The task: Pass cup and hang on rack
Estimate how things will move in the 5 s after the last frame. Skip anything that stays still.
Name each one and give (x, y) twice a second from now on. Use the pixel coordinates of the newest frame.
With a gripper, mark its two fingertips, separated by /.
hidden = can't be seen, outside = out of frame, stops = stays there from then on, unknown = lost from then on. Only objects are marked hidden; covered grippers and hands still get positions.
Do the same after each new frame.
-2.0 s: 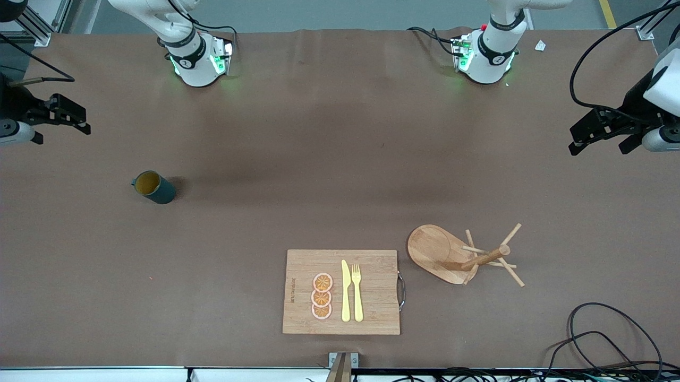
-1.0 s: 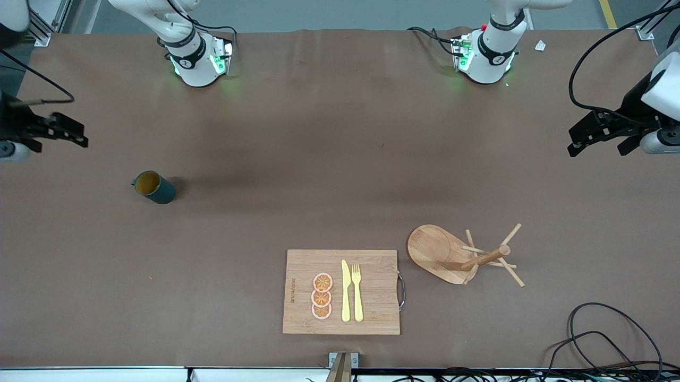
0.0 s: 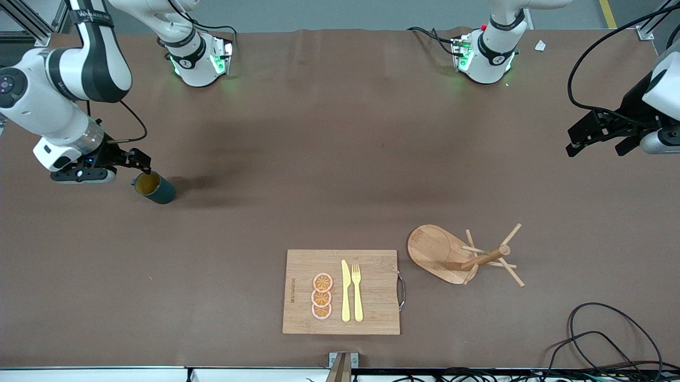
dark teal mug: (155, 188) (155, 188) (155, 188) (155, 188) (155, 188) (156, 190) (188, 178) (220, 165) (274, 162) (323, 164) (353, 157)
robot's left gripper: (570, 153)/(616, 152) (570, 154)/(615, 153) (570, 155)/(615, 155) (569, 156)/(614, 155) (569, 157)/(614, 156) (571, 156)/(616, 155) (574, 154)/(619, 153) (575, 154)/(620, 153) (572, 156)/(618, 157) (581, 160)/(626, 161) (589, 165)/(632, 164)
robot's right gripper: (115, 172)/(147, 171) (133, 185)/(162, 186) (140, 188)/(168, 190) (149, 186)/(169, 187) (155, 187)/(165, 188) (161, 188)/(163, 189) (168, 184)/(169, 184) (225, 164)/(226, 165) (306, 153)/(307, 154) (338, 169)/(338, 170) (361, 158)/(362, 159)

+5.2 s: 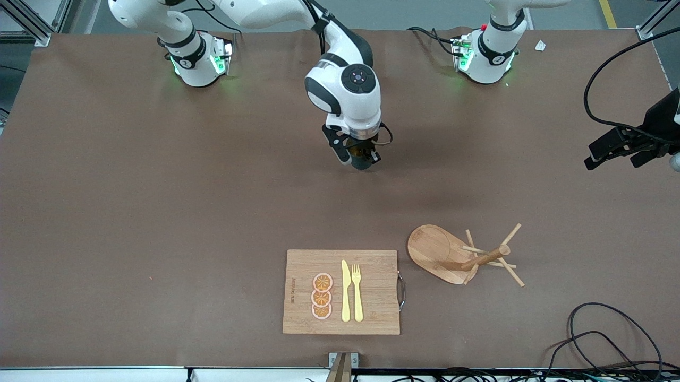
robot's left gripper: (589, 167)/(631, 164) (558, 167)/(598, 158) (509, 156)/(550, 144) (485, 150)/(526, 138) (474, 148)/(513, 134) (455, 141)/(494, 128) (427, 133)/(465, 118) (365, 127)/(398, 110) (340, 138)/(366, 120) (337, 144)/(360, 127) (338, 143)/(359, 127)
robot's right gripper: (365, 158)/(366, 159) (362, 158)/(362, 159) (364, 154)/(364, 155) (364, 155)/(366, 158) (361, 150)/(371, 165) (347, 143)/(365, 165) (284, 146)/(313, 164) (214, 164)/(248, 174) (105, 158)/(147, 156) (21, 149)/(66, 143) outside/(46, 122)

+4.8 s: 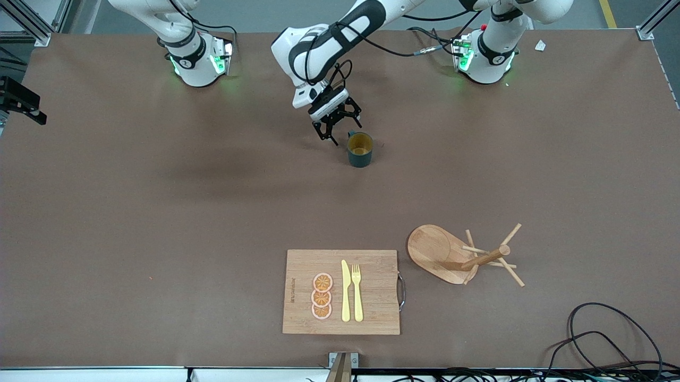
dark teal mug: (360, 150) (360, 150) (361, 150) (362, 152) (362, 161) (366, 178) (379, 197) (395, 214) (417, 225) (443, 232) (457, 236)
robot's left gripper: (338, 144)/(359, 127) (343, 146)/(363, 130) (346, 149)/(364, 135) (354, 146)/(359, 143) (352, 155)/(357, 151) (349, 165)/(353, 160) (361, 184)/(364, 178) (378, 201)/(381, 194) (425, 217)/(426, 210) (450, 221)/(451, 214) (466, 223)/(466, 217)
robot's right gripper: outside/(44, 121) outside/(46, 126) outside/(38, 124) outside/(36, 126) (7, 134)/(55, 127) (13, 135)/(61, 128) (12, 135)/(60, 128) (12, 134)/(60, 127) (13, 134)/(61, 126) stops

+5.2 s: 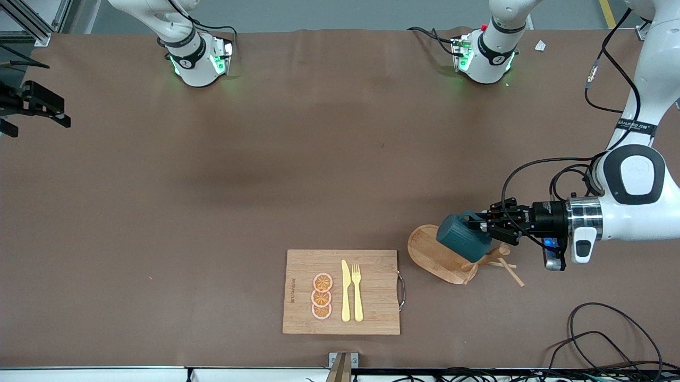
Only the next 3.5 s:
dark teal mug: (463, 238) (466, 242) (464, 245) (463, 248) stops
robot's left gripper: (470, 225)/(470, 219) (476, 227)/(476, 221) (484, 234)/(483, 219) (507, 226)/(509, 204) (517, 194)/(547, 186) (531, 173)/(574, 178) (558, 146)/(610, 150) (582, 139)/(632, 140)

